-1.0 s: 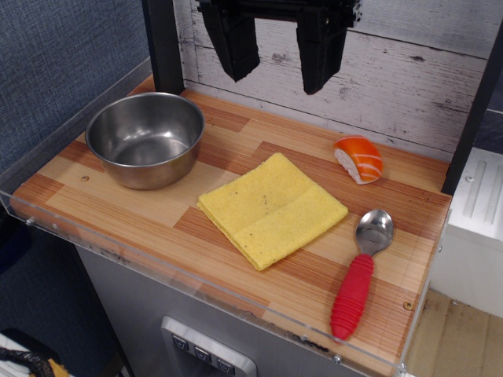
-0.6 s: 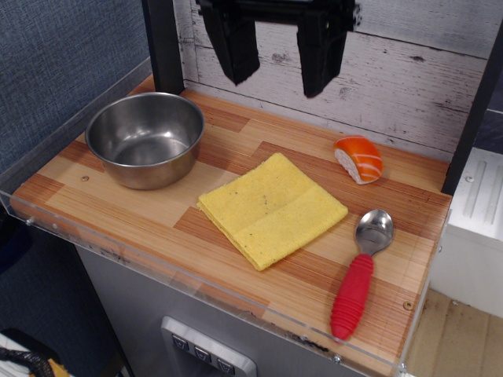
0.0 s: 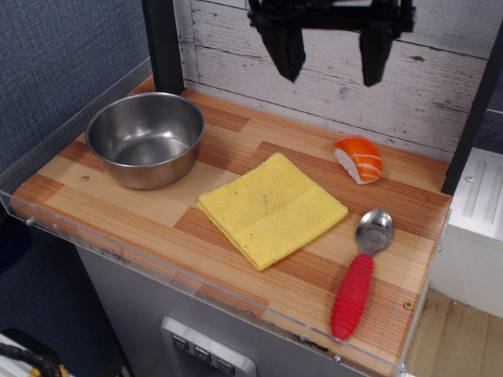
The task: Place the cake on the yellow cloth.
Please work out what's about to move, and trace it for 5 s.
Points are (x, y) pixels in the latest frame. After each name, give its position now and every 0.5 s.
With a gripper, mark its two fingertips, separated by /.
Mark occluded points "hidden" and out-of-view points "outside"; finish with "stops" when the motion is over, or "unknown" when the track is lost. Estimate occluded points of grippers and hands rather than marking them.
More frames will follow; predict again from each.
orange salmon sushi toy: (358, 159) (358, 159) (358, 159) (358, 159) (358, 159) (359, 160) (359, 160) (362, 154) (373, 121) (340, 103) (293, 134)
black robot gripper: (292, 81)/(371, 86) (309, 117)/(382, 104) (325, 143)/(387, 120) (322, 165)/(377, 142) (336, 168)/(388, 147) (348, 173)/(397, 153) (351, 180)/(392, 165) (354, 179)/(390, 168) (362, 145)/(400, 133) (321, 134)/(370, 125) (274, 163)/(321, 156)

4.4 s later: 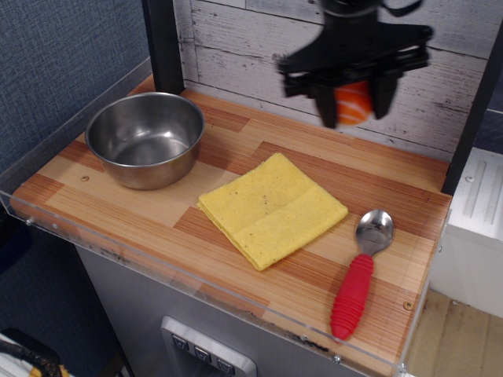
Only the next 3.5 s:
orange salmon sushi toy: (350, 97) (303, 127) (255, 158) (242, 181) (263, 196) (275, 195) (273, 194) (271, 193)
black robot gripper: (331, 128)/(380, 119) (284, 157)/(331, 150) (237, 186)/(281, 181) (224, 208)/(266, 203) (246, 221)/(285, 218) (257, 221)/(307, 216) (268, 189)/(326, 184) (276, 163)/(342, 159)

